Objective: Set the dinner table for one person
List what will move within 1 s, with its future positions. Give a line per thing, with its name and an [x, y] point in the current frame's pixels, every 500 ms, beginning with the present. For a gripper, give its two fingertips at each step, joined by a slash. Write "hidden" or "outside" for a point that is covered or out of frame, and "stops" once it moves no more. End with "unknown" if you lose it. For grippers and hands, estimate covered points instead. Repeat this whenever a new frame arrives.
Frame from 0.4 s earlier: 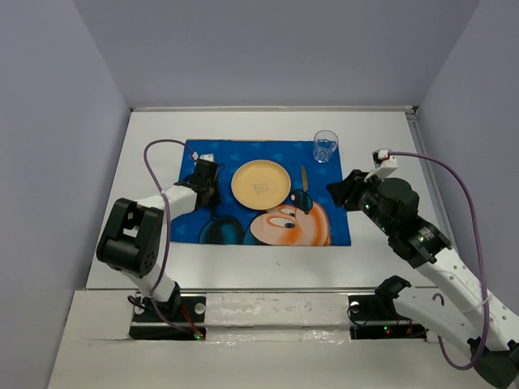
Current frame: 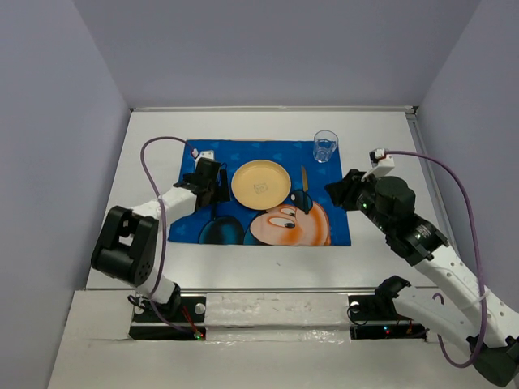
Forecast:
robot's left gripper: [200, 198]/[223, 195] [190, 155]/[219, 154] [173, 156]/[204, 158]
robot's right gripper: [326, 184]/[334, 184] [325, 178]/[348, 177] [351, 156]/[378, 156]

